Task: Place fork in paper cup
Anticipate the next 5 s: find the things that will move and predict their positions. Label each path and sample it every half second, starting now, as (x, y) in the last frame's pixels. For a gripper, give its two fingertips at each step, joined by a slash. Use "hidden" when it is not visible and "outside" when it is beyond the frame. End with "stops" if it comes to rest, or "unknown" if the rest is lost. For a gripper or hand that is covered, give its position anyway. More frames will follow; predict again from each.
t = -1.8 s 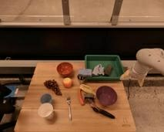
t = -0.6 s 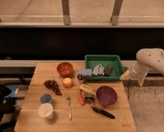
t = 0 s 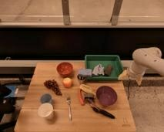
robot's right gripper: (122, 79)/(140, 83) (105, 77)/(122, 78) (86, 82)/(103, 79) (84, 83)/(101, 79) (87, 85)/(103, 81) (75, 84)/(90, 79) (66, 85)/(81, 79) (65, 87)/(80, 80) (63, 93)/(77, 87) (61, 96)/(76, 90) (62, 98)/(76, 92)

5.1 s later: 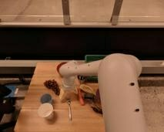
metal fork: (69, 108) (70, 108) (71, 107) (70, 104) (70, 102) (67, 93) (65, 84) (61, 80) (58, 78) (55, 80) (53, 86)
robot's right gripper: (62, 99)/(77, 93) (66, 99)/(74, 95) (70, 97)/(71, 96) (70, 96)/(71, 96) (72, 90)/(73, 90) (72, 84)/(73, 83) (68, 76)/(69, 76) (65, 70)/(66, 69) (60, 68)/(61, 67) (57, 71)/(58, 70) (55, 76)/(56, 75)

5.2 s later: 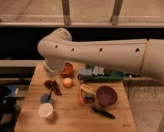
metal fork: (52, 89) (48, 97) (48, 101) (48, 103) (49, 103) (49, 104) (47, 105) (47, 106) (47, 107) (47, 108) (46, 109)
white paper cup: (46, 111) (46, 111) (46, 111) (46, 111) (46, 111) (46, 111) (46, 111) (45, 112) (45, 113) (44, 113) (43, 114)
robot's right gripper: (55, 78)/(56, 77) (52, 85)/(53, 84) (51, 90)/(52, 89) (52, 92)/(53, 91) (53, 91)/(54, 91) (53, 92)/(54, 91) (52, 94)/(53, 93) (51, 95)/(52, 94) (51, 96)/(52, 95) (51, 96)/(52, 95) (46, 100)/(53, 95)

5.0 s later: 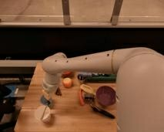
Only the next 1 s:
robot's right gripper: (46, 100)/(53, 95) (42, 104)/(55, 94) (42, 104)/(55, 94)

